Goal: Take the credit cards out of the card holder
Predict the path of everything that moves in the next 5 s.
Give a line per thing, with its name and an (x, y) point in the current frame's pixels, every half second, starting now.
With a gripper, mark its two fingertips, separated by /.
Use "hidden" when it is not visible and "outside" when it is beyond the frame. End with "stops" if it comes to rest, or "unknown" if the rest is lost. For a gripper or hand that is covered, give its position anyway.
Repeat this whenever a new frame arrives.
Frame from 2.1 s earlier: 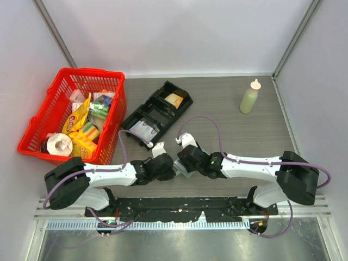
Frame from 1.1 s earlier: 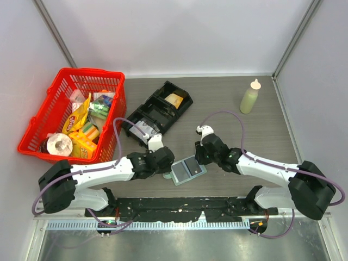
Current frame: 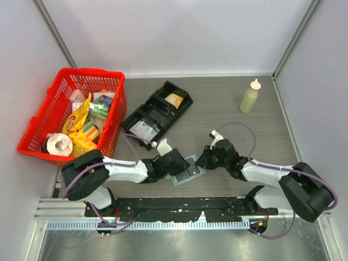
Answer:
black credit card: (192, 166) (191, 167) (191, 167) (190, 168) (188, 169) (188, 169) (182, 170) stops
robot's left gripper: (184, 167)/(189, 164) (185, 167)/(185, 167) (186, 167)/(187, 166) (184, 168)/(184, 168) (182, 170)/(185, 167) (184, 169)/(184, 169) (177, 168)/(177, 168) (172, 169)/(173, 169) (177, 170)/(177, 170) (174, 174)/(174, 174) (176, 174)/(176, 174)
robot's right gripper: (196, 163)/(196, 163) (196, 163)/(196, 163) (196, 163)/(196, 163) (196, 163)/(197, 163) (197, 162)/(197, 162) (197, 162)/(197, 162) (198, 163)/(199, 163) (194, 160)/(199, 160) (186, 163)/(190, 163) (181, 162)/(185, 162) (181, 163)/(182, 163)

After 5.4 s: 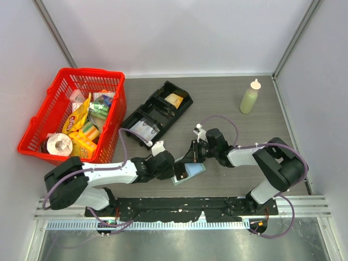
black credit card: (181, 171) (183, 162) (174, 124) (168, 118) (158, 115) stops
robot's left gripper: (172, 173)/(174, 172) (158, 151)/(166, 149) (129, 116)/(148, 111) (121, 122)/(141, 118) (119, 122)/(139, 118) (141, 133)/(160, 131) (157, 169)/(173, 168) (164, 176)/(169, 175) (167, 176)/(168, 176) stops
robot's right gripper: (182, 161)/(182, 161) (185, 152)/(185, 152) (179, 116)/(179, 116) (169, 100)/(169, 100) (166, 110)/(172, 111) (175, 112)/(189, 110) (179, 158)/(192, 150) (179, 177)/(189, 169) (177, 179)/(187, 170) (183, 173)/(191, 167) (179, 173)/(189, 165)

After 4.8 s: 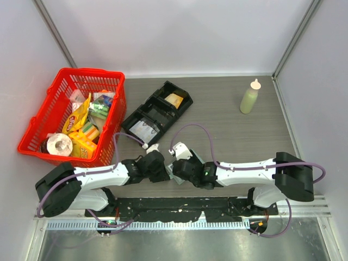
pale green card holder: (185, 167) (185, 165) (181, 162) (177, 166) (179, 169) stops
robot's left gripper: (168, 178)/(169, 178) (169, 178)/(170, 178) (170, 179)/(170, 179) (169, 182)/(170, 182) (164, 183)/(165, 183) (153, 165)/(167, 163) (169, 167)/(178, 164) (175, 168)/(180, 165) (176, 170)/(177, 169) stops
robot's right gripper: (184, 168)/(192, 162) (177, 179)/(186, 169) (181, 175)/(187, 169) (183, 165)/(189, 160) (186, 158)/(194, 154) (187, 159)/(191, 158) (188, 163)/(189, 162) (188, 165)/(189, 165) stops

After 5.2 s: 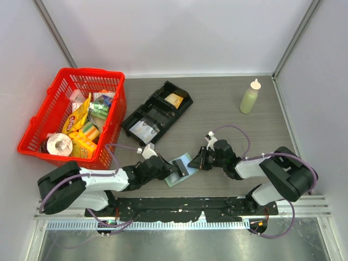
black credit card: (180, 168) (175, 172) (173, 174) (173, 174) (174, 174) stops
robot's left gripper: (176, 168)/(176, 168) (171, 170)/(171, 170) (168, 171)/(168, 171) (168, 174)/(168, 174) (169, 175)/(169, 175) (169, 175)/(169, 175) stops
robot's right gripper: (189, 165)/(189, 165) (190, 164)/(192, 164) (187, 161)/(193, 159) (178, 165)/(182, 163) (174, 166)/(178, 166) (174, 166)/(176, 165) (170, 165)/(174, 164) (176, 166)/(176, 166) (182, 167)/(183, 167) (174, 163)/(179, 161) (171, 164)/(175, 162)

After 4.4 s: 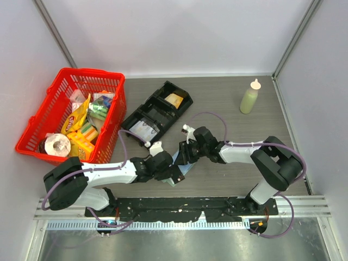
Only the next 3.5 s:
black credit card: (176, 173) (176, 173) (177, 173) (179, 158) (174, 128) (167, 111) (158, 115) (158, 115)
robot's left gripper: (170, 174)/(171, 173) (170, 174)/(171, 173) (170, 174)/(171, 173) (160, 161)/(170, 159) (112, 109)/(134, 104) (83, 119)/(105, 110) (79, 119)/(101, 110) (66, 125)/(86, 114)
robot's right gripper: (175, 163)/(179, 162) (171, 164)/(175, 162) (176, 167)/(177, 167) (181, 157)/(181, 157) (177, 121)/(177, 121) (170, 105)/(170, 105) (168, 110)/(176, 112) (206, 99)/(222, 103)

